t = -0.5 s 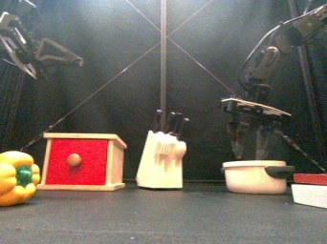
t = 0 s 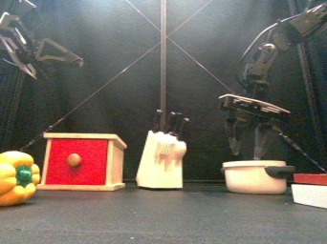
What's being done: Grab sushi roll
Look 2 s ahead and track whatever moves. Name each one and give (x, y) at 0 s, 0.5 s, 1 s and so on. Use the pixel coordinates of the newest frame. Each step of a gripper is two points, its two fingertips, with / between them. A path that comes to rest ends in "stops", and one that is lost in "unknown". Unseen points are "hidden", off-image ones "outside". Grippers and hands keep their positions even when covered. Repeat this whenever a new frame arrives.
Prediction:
right gripper: (236, 155)/(257, 160) (239, 164)/(260, 168) (244, 176)/(266, 178) (243, 179)/(265, 180) (242, 181)/(264, 182)

